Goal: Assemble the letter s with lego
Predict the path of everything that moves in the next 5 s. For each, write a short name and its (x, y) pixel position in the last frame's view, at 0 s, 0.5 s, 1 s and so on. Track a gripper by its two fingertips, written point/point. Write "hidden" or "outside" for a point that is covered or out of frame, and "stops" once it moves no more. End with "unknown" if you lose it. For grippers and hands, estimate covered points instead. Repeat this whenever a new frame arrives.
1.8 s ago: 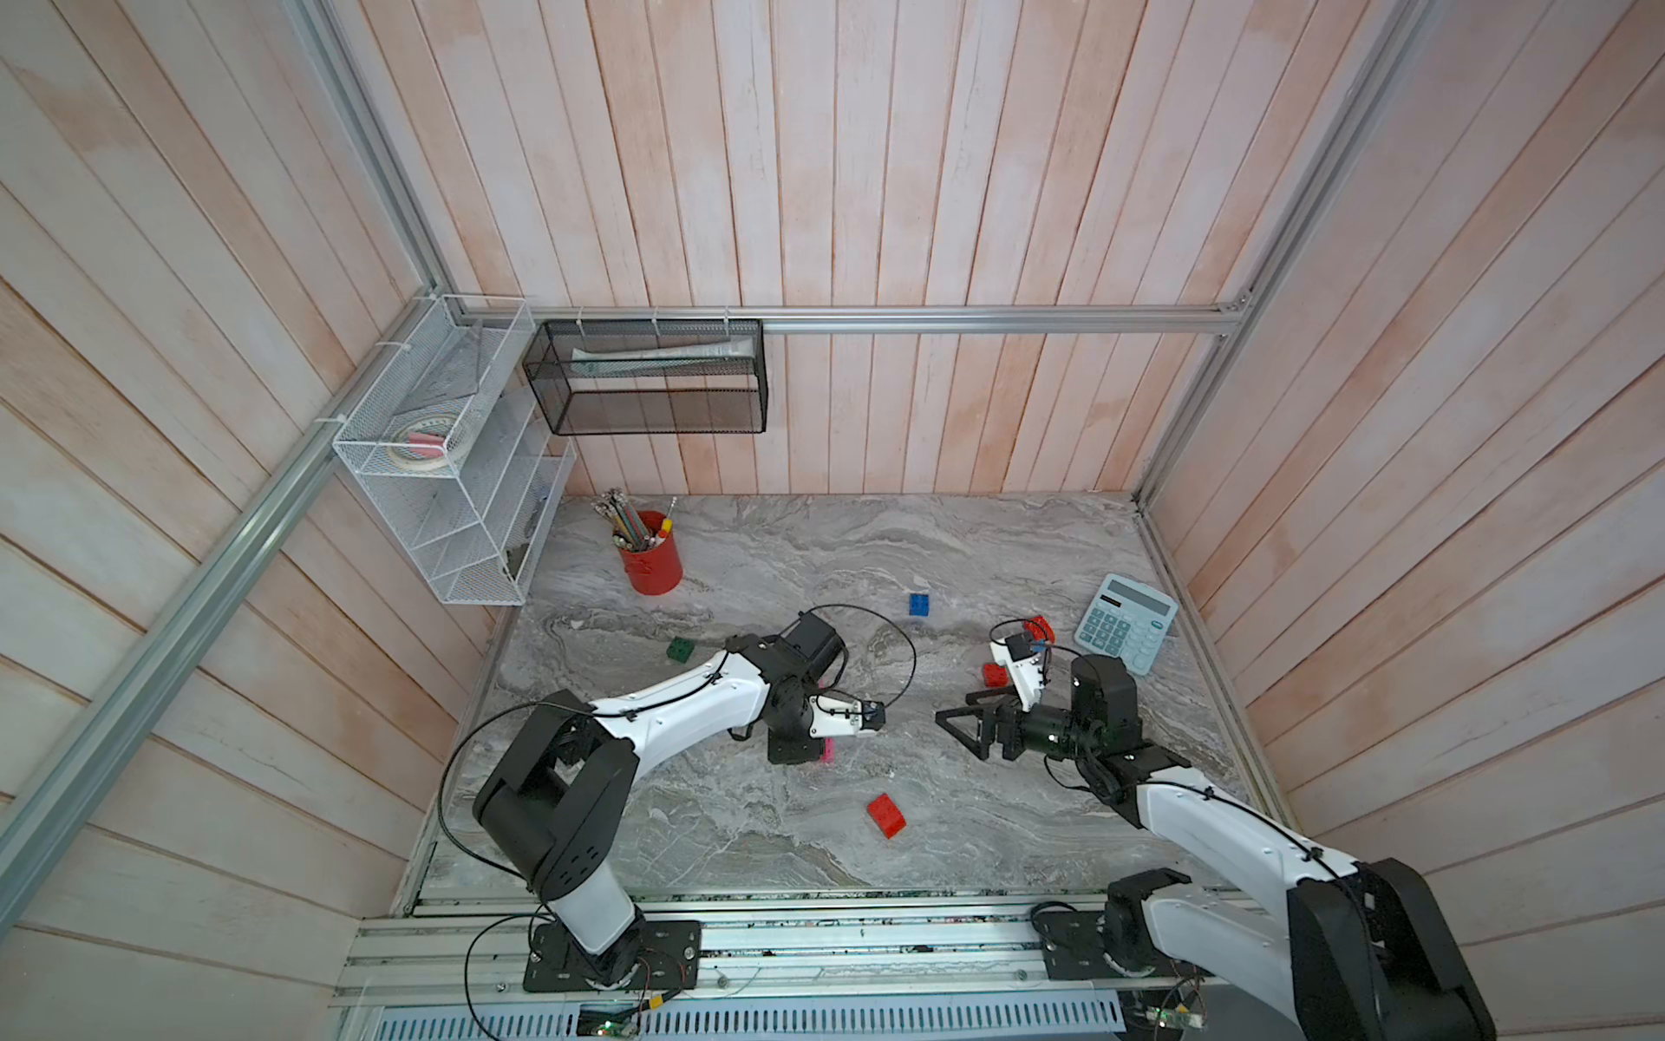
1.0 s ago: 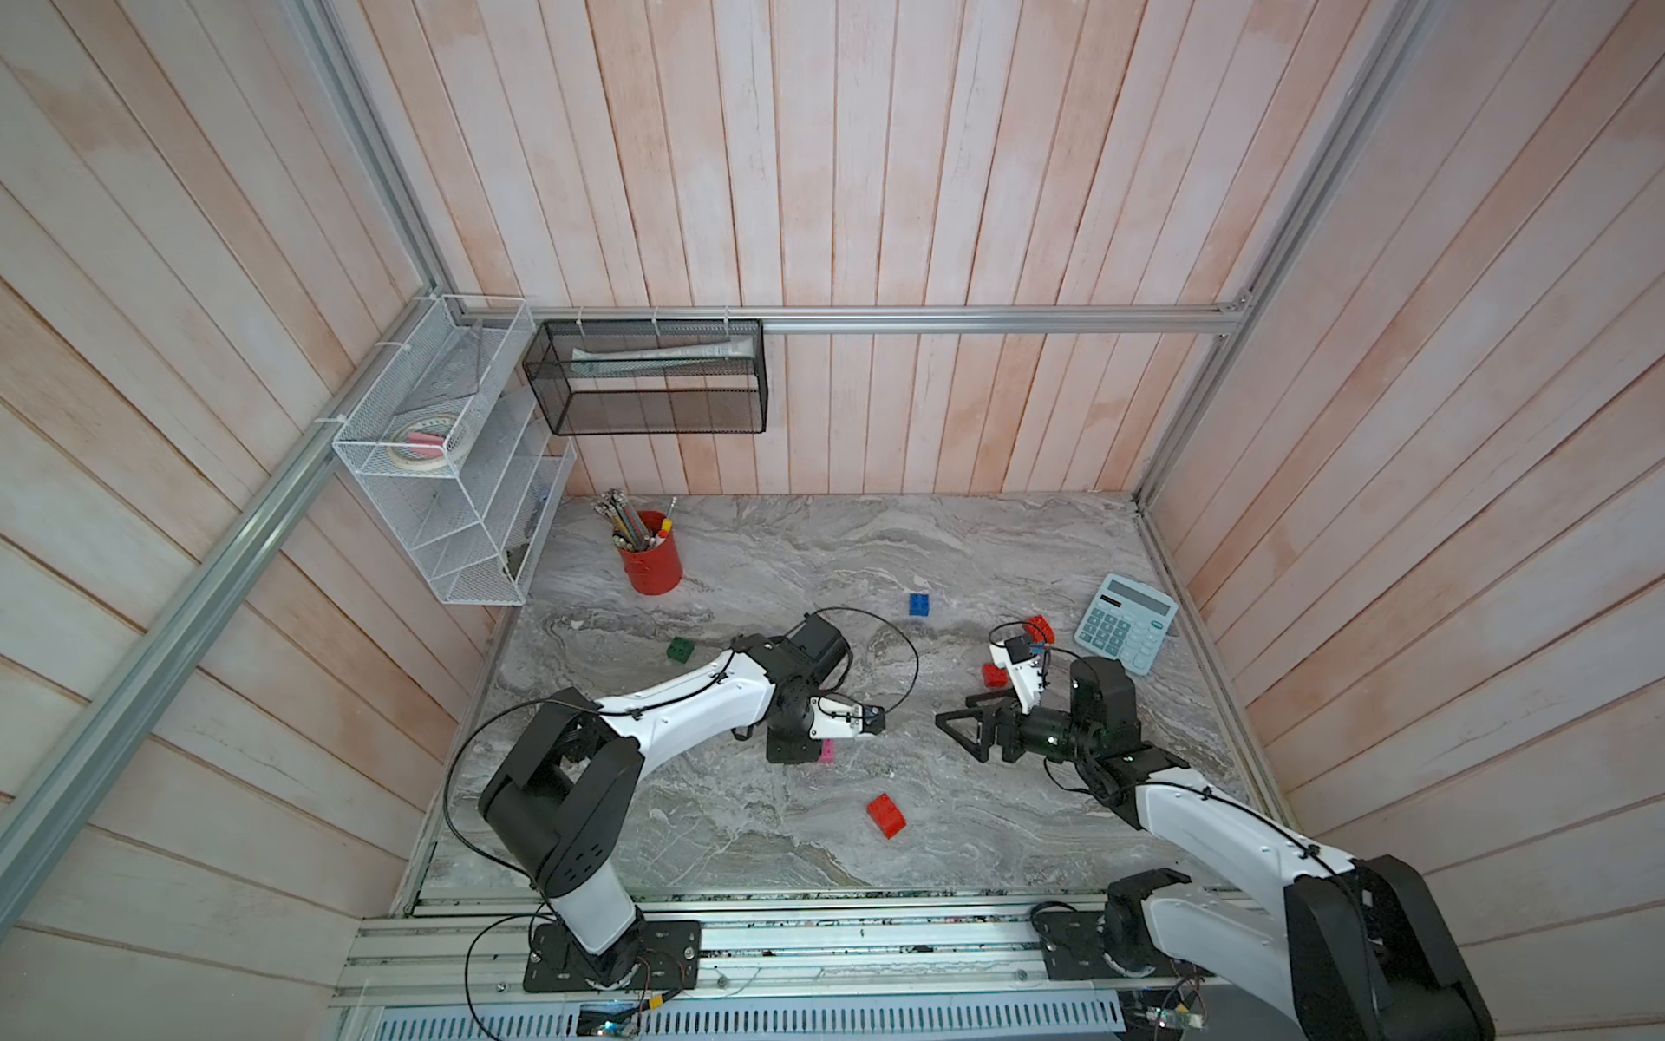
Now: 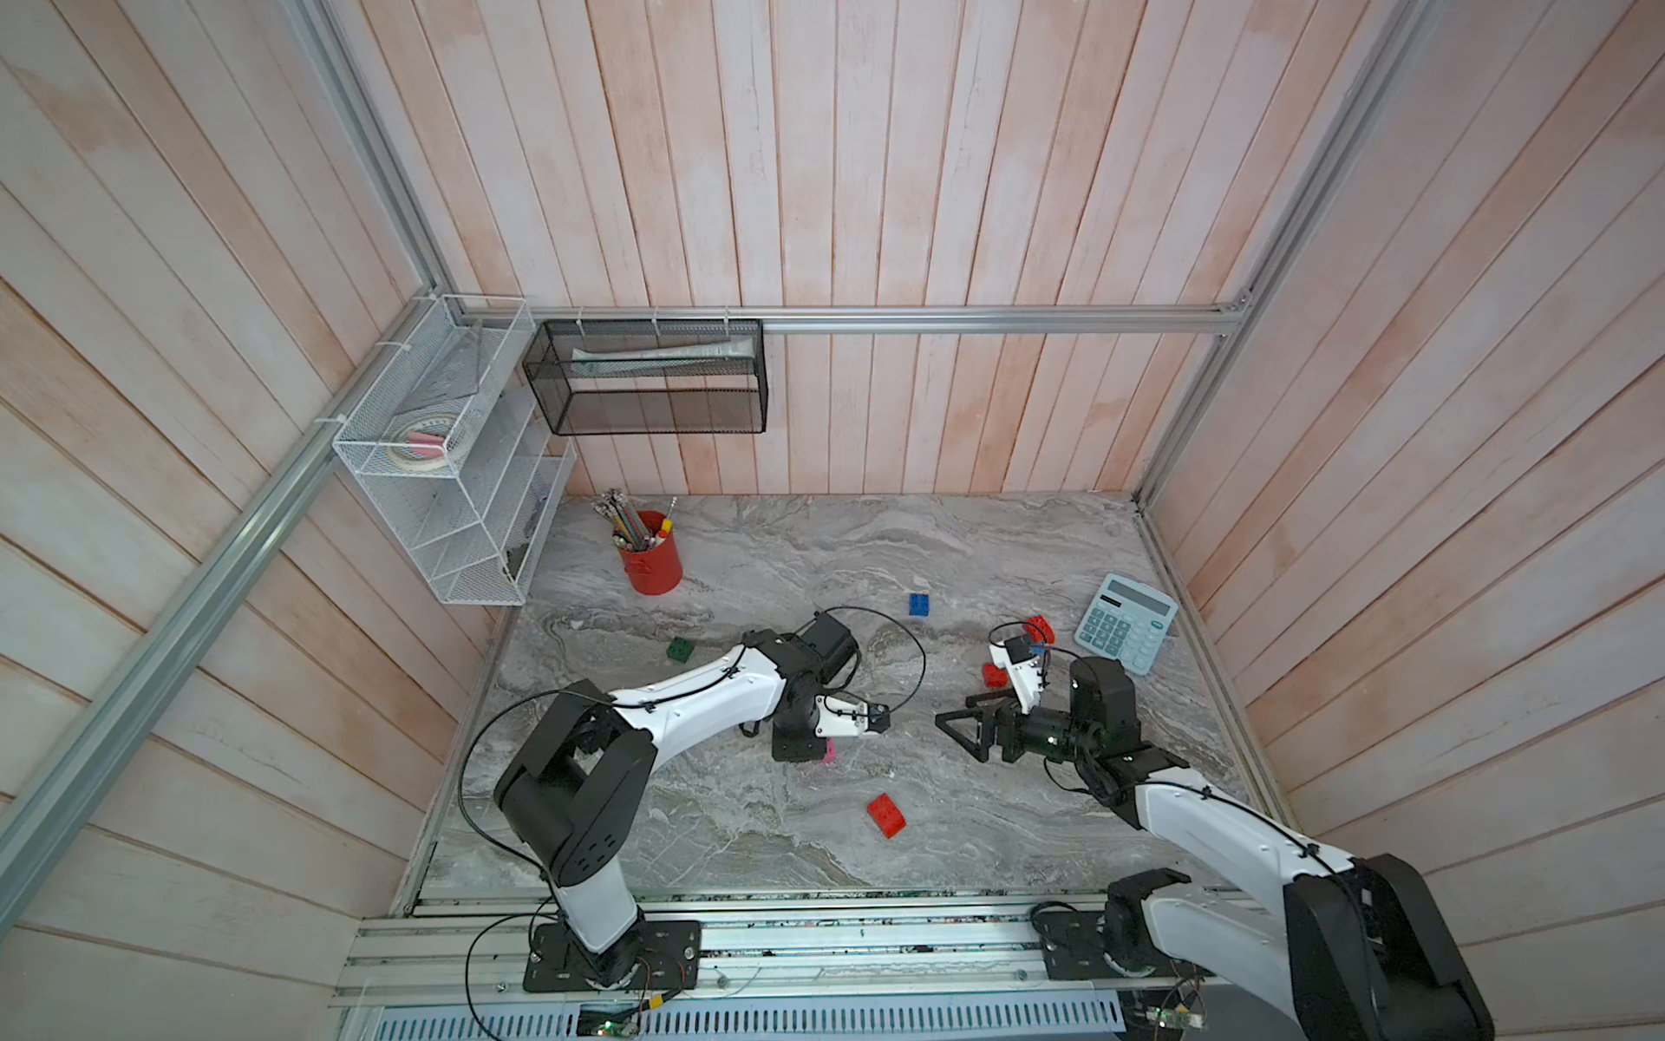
robot's left gripper: (809, 734)/(809, 754) (808, 734)/(809, 754) (809, 733)/(810, 753) (810, 722)/(812, 742) (807, 710)/(817, 728) (766, 756)/(787, 758) (757, 784)/(777, 777) (756, 787)/(788, 772) (768, 796)/(805, 775) (790, 771)/(827, 749) (798, 717)/(834, 739)

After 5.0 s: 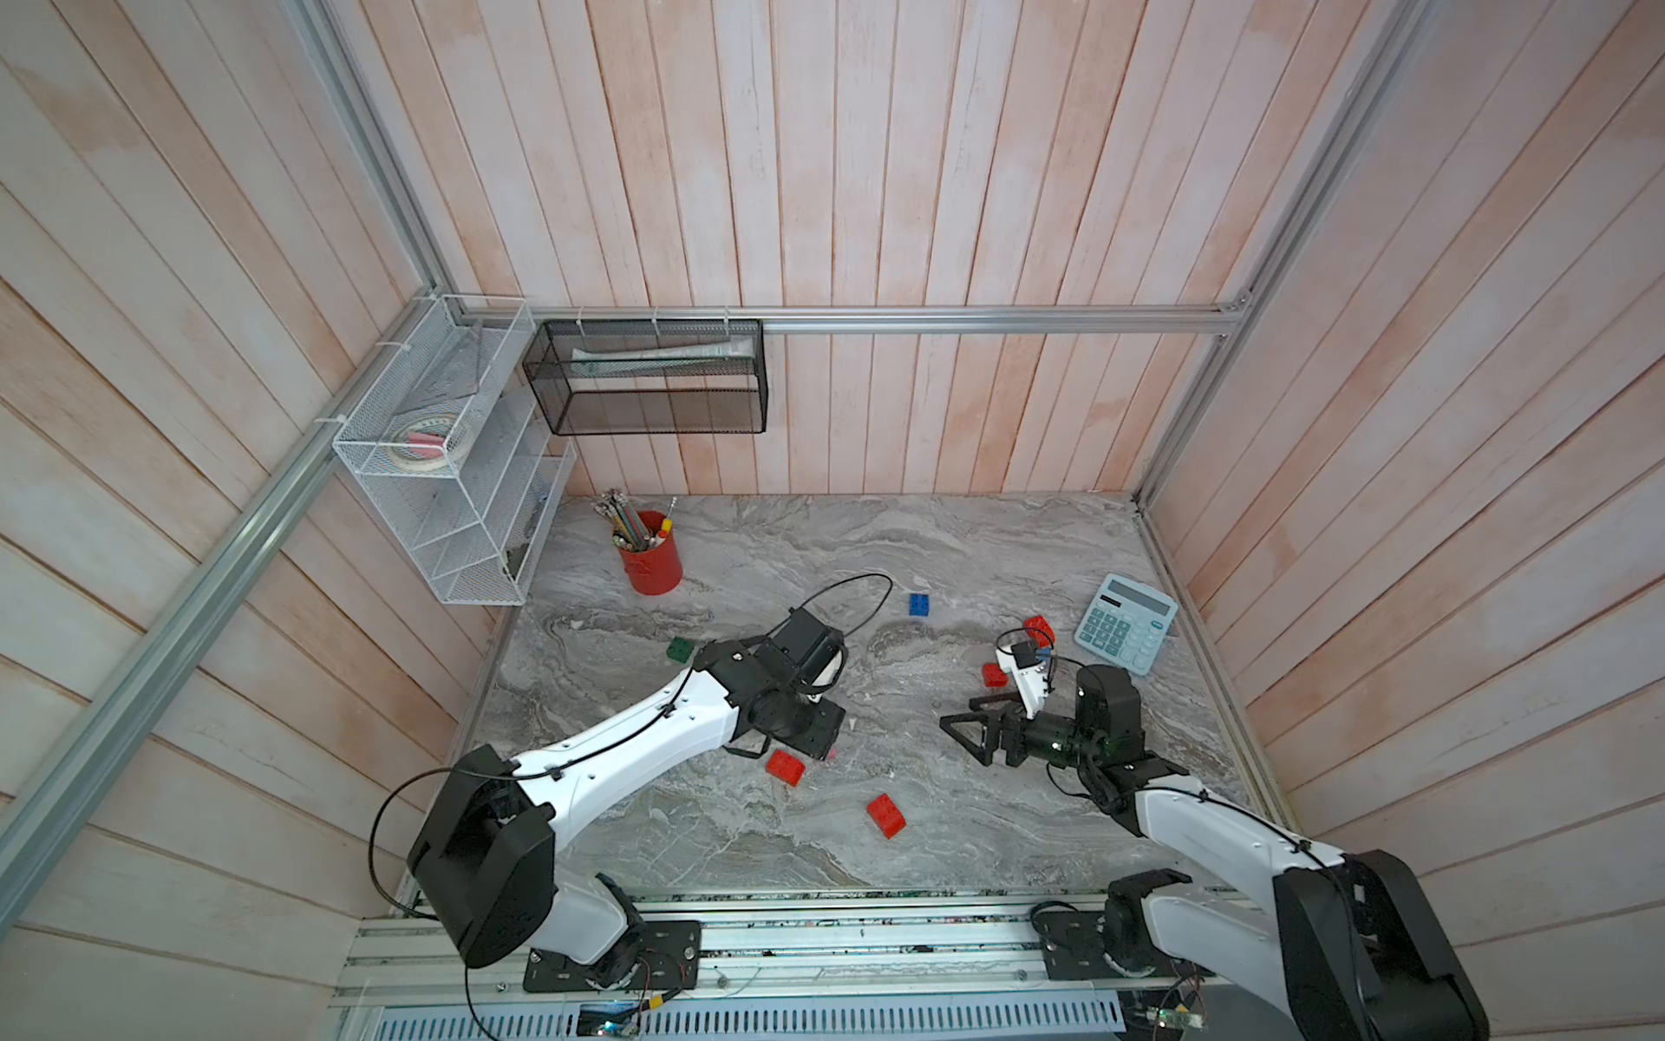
red lego brick: (786, 768) (786, 768) (786, 768) (786, 768) (786, 768) hidden (843, 737) hidden hidden hidden hidden
robot's left gripper: (797, 721)/(834, 738) (784, 730)/(790, 774) (788, 742)/(781, 786) (792, 744)/(785, 778) (785, 757)/(780, 780) (804, 726)/(803, 748) (838, 725)/(841, 745) stops

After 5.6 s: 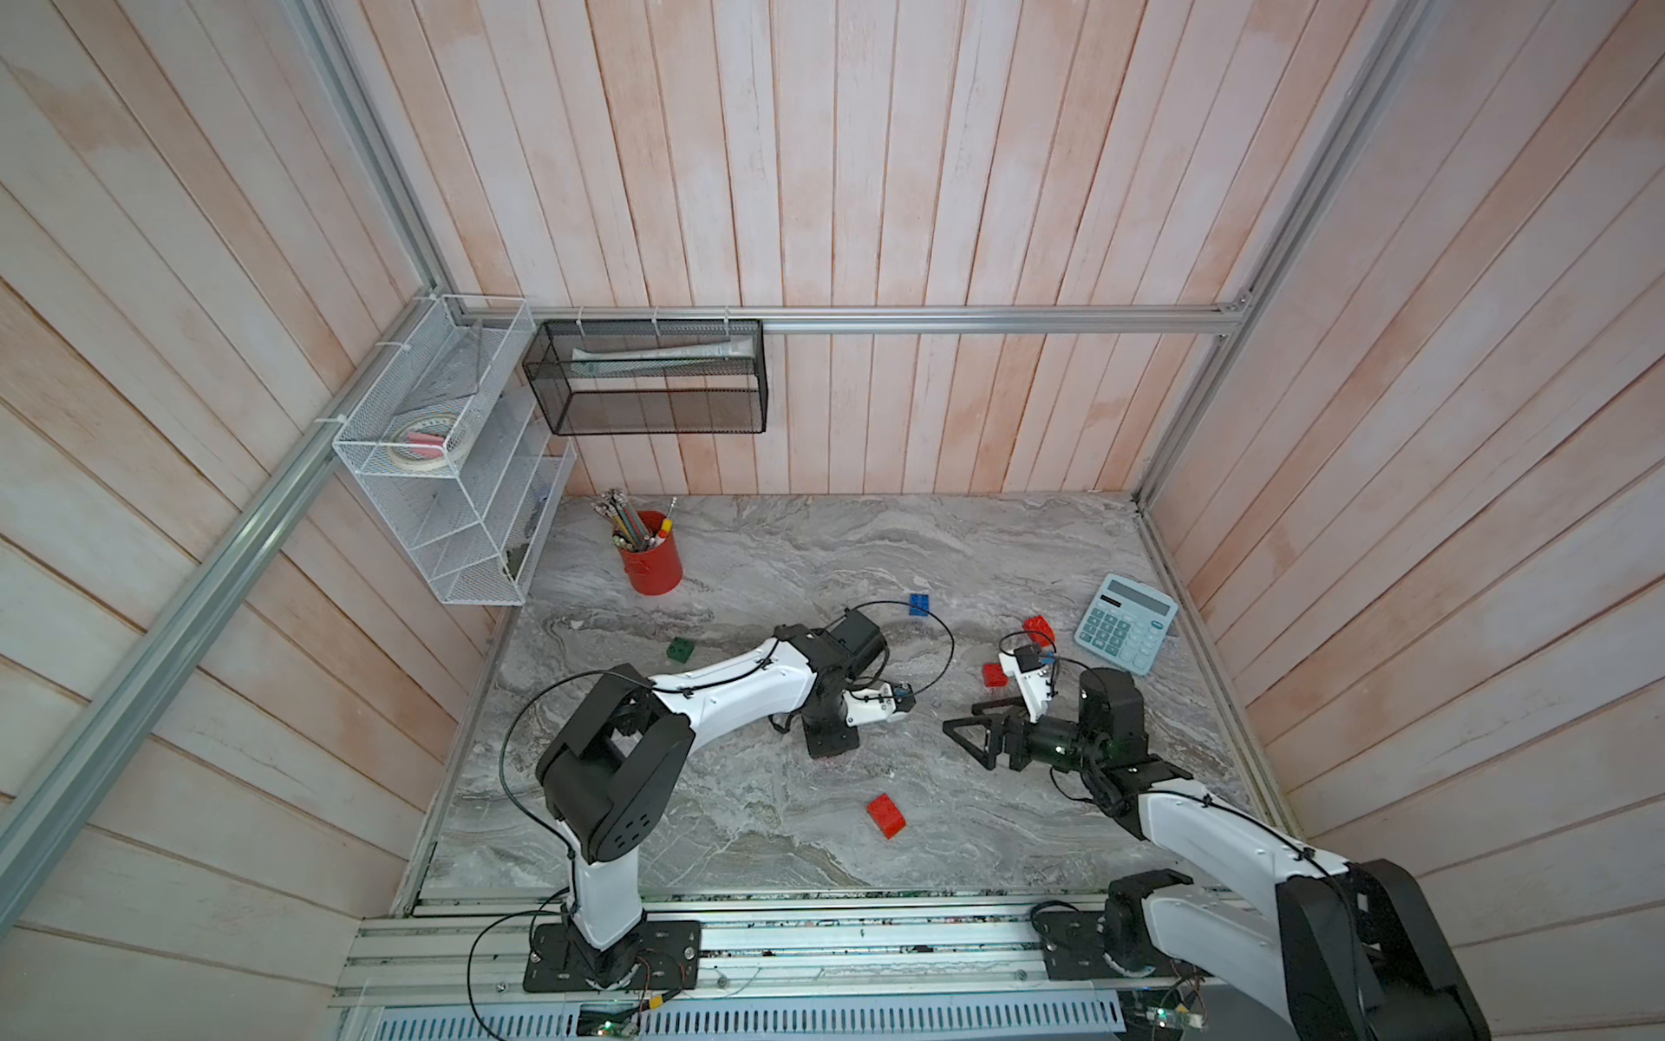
red lego brick: hidden hidden hidden hidden (843, 734) (843, 734) (841, 728) (834, 706) (810, 681) (797, 666) (800, 666)
robot's left gripper: (834, 731)/(838, 751) (834, 733)/(838, 752) (836, 731)/(839, 750) (832, 721)/(837, 752) (822, 728)/(828, 758) (822, 732)/(827, 757) (822, 734)/(825, 753) (812, 703)/(814, 724) (776, 672)/(778, 693) (782, 658)/(781, 678) (787, 650)/(785, 669)
robot's right gripper: (946, 725)/(972, 710) (946, 725)/(973, 710) (946, 726)/(973, 711) (946, 725)/(972, 710) (946, 724)/(973, 709) (946, 724)/(973, 709) (946, 724)/(973, 708) (929, 708)/(950, 704) (889, 685)/(901, 696) (847, 669)/(858, 686) (820, 668)/(831, 687)

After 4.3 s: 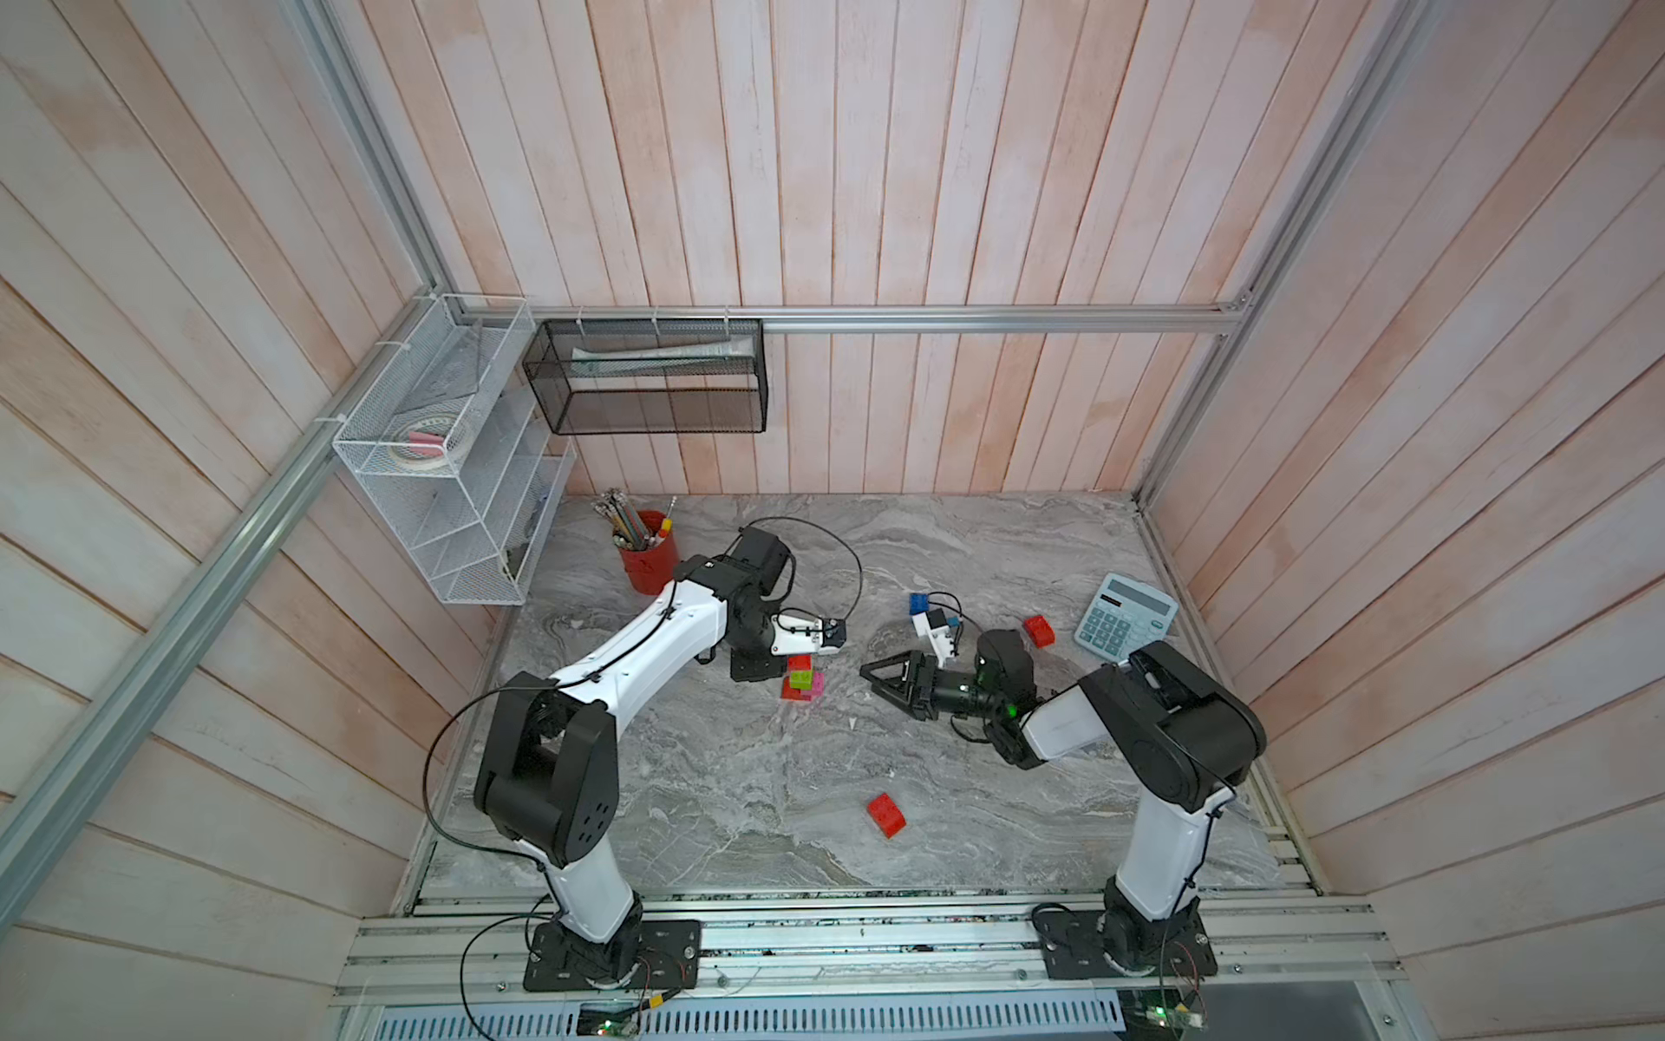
robot's right gripper: (861, 672)/(871, 688) (830, 667)/(840, 686) (812, 669)/(822, 688) stops

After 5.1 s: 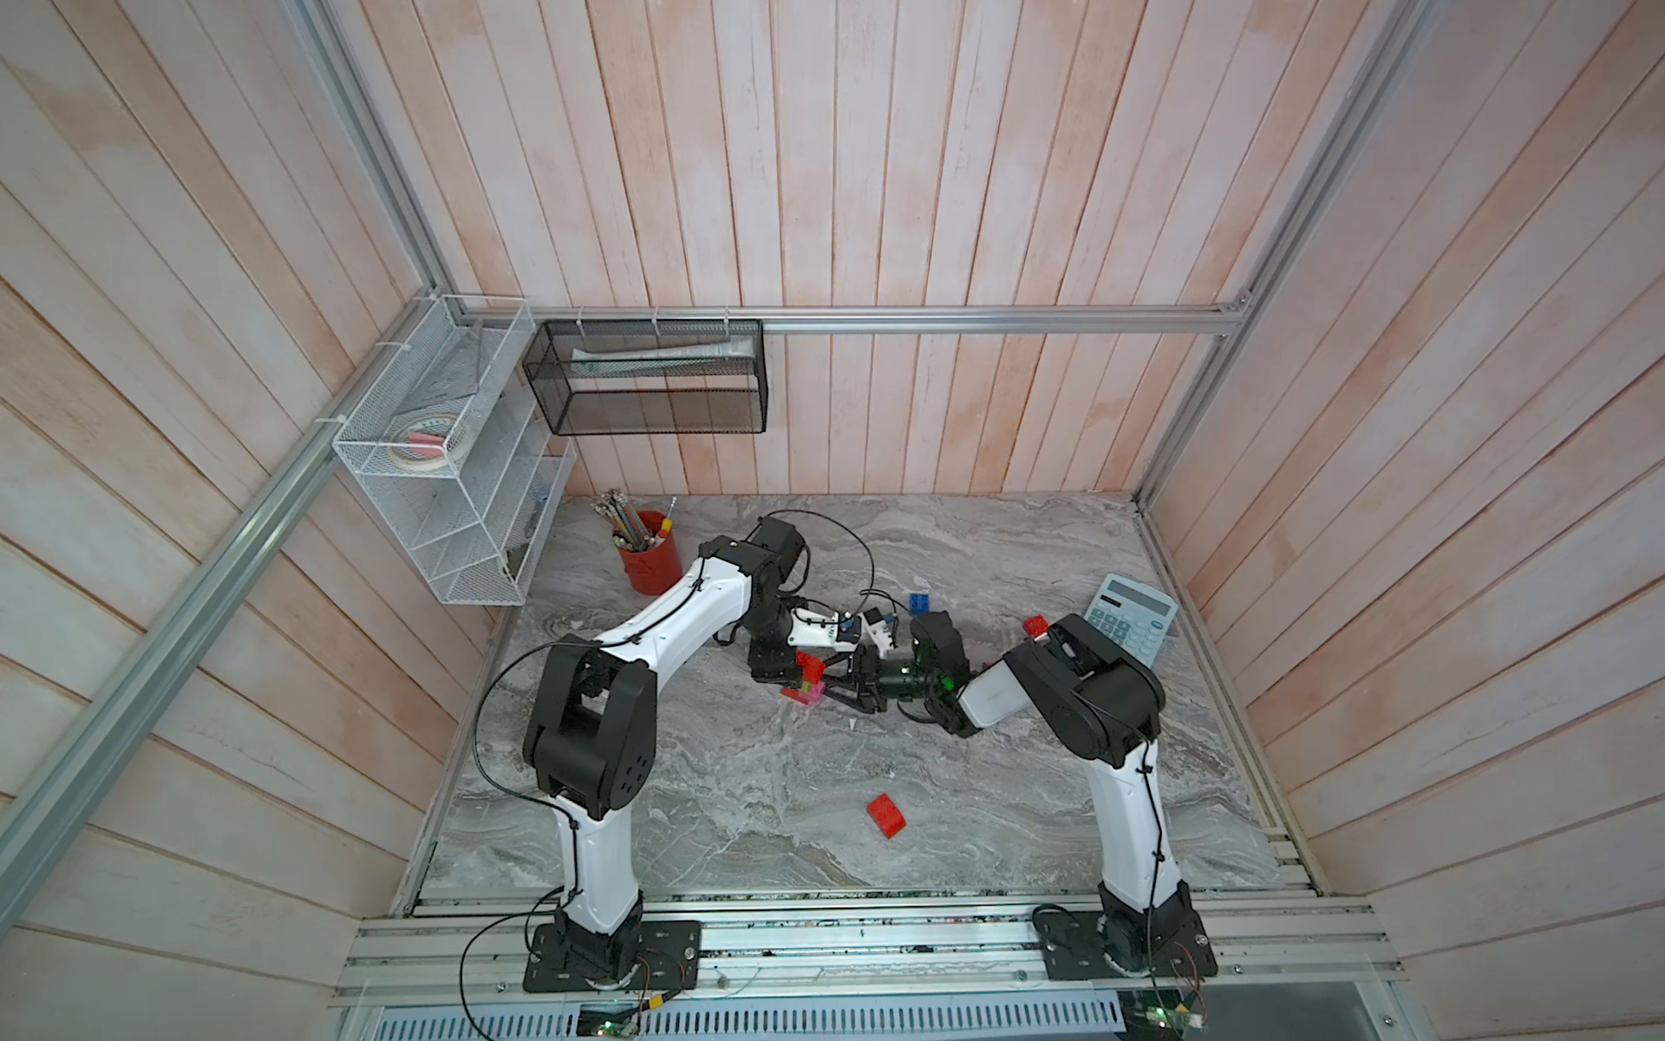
red lego brick: (807, 666) (807, 665) (805, 664) (804, 664) (804, 664) (804, 663) (806, 660) (804, 640) (793, 617) (780, 613) (771, 617)
pink lego brick: (814, 687) (814, 687) (814, 687) (814, 687) (814, 687) (812, 684) (801, 674) (790, 652) (779, 632) (767, 631) (761, 633)
lime green lego brick: (799, 682) (799, 682) (799, 682) (799, 682) (799, 682) (799, 681) (801, 680) (797, 666) (787, 644) (774, 639) (770, 641)
red lego brick: (796, 692) (796, 692) (796, 692) (796, 692) (796, 692) (796, 692) (796, 692) (791, 685) (783, 669) stops
robot's left gripper: (802, 642)/(797, 686) (804, 633)/(800, 685) (784, 620)/(792, 678) (767, 630)/(780, 684) (762, 636)/(775, 690) (761, 636)/(774, 690) (761, 636)/(774, 690) (753, 628)/(768, 681) (750, 612)/(769, 665) stops
robot's right gripper: (810, 673)/(820, 690) (828, 672)/(839, 687) (838, 688)/(854, 670) (815, 698)/(830, 664) (802, 692)/(816, 663) (803, 692)/(814, 669) (803, 690)/(812, 673) (799, 677)/(805, 665) (792, 644)/(797, 643) (780, 644)/(785, 651) (777, 637)/(783, 646)

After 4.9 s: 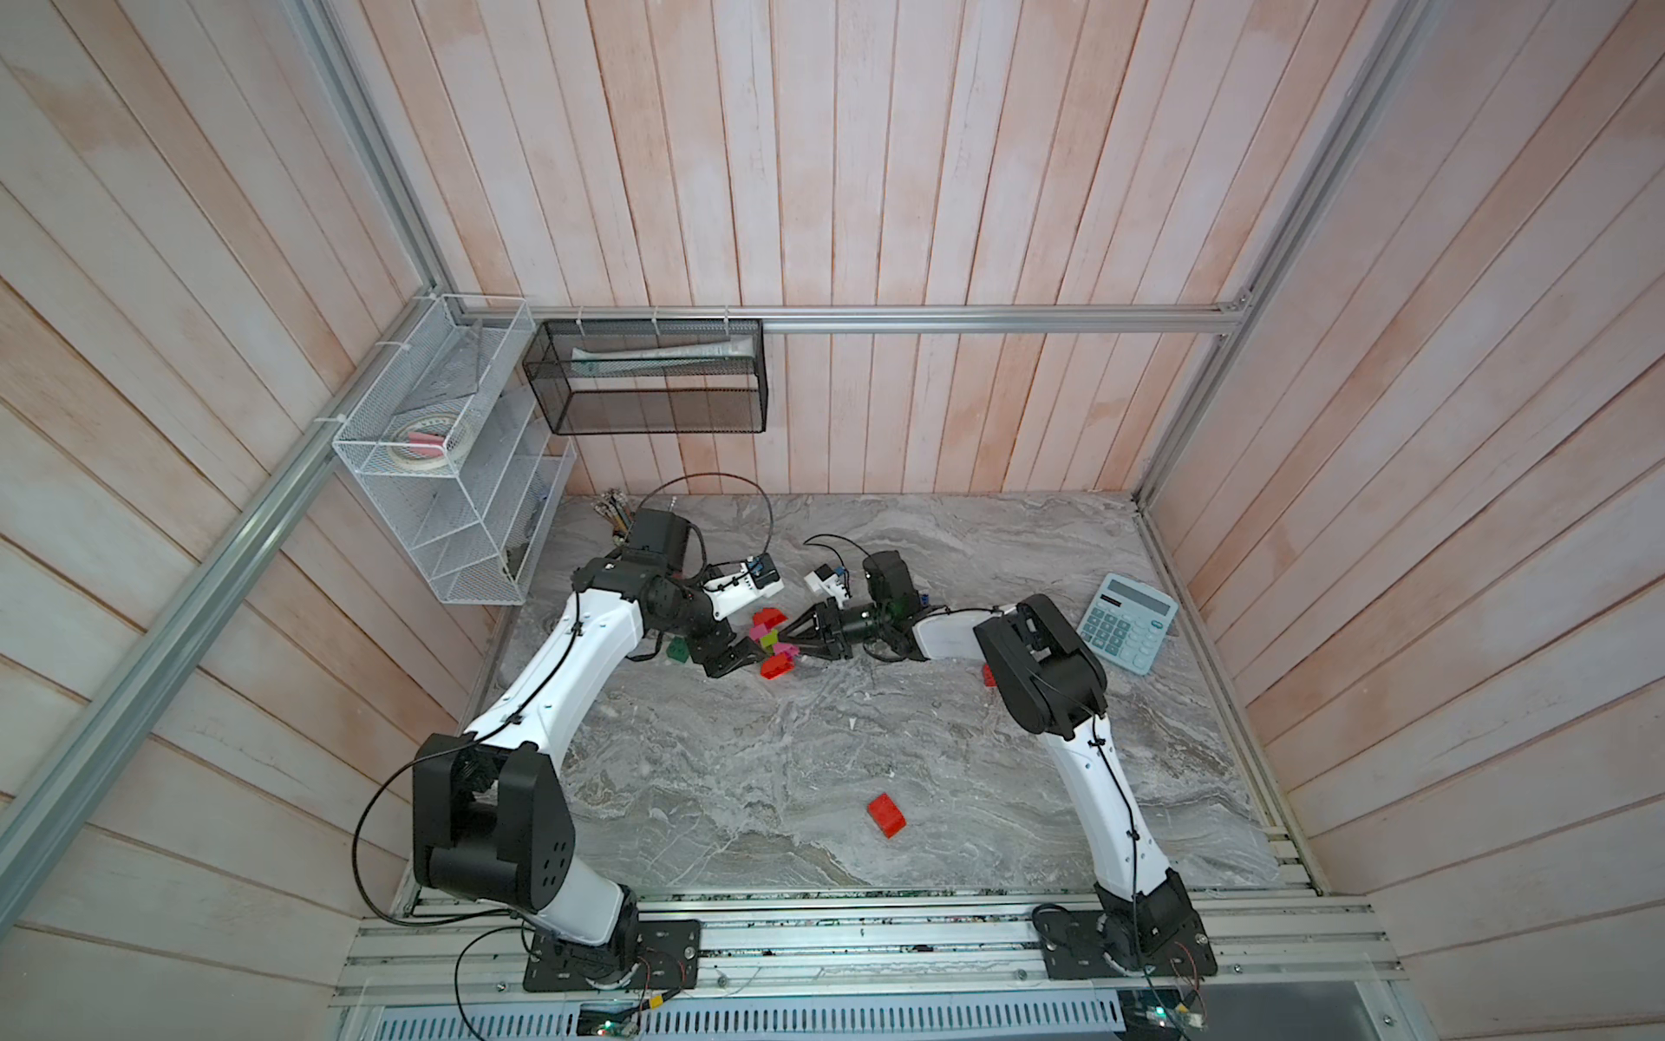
pink lego brick: (760, 632) (766, 636) (774, 644) (781, 656) stops
red lego brick: (884, 815) (884, 815) (884, 815) (884, 815) (884, 815) (884, 815) hidden hidden hidden hidden (876, 700)
robot's left gripper: (741, 606)/(763, 657) (741, 605)/(763, 657) (741, 605)/(763, 657) (741, 605)/(763, 656) (740, 595)/(771, 642) (746, 597)/(788, 637) (741, 600)/(790, 637) (728, 612)/(780, 646) (726, 610)/(779, 643) stops
robot's right gripper: (777, 638)/(783, 648) (778, 644)/(788, 656) (775, 649)/(791, 658) (775, 653)/(798, 658) (817, 624)/(845, 624) (860, 661)/(895, 654) (857, 783)/(893, 761) (868, 819)/(901, 799) (873, 809)/(892, 798) (893, 730)/(915, 731) (866, 685)/(885, 695)

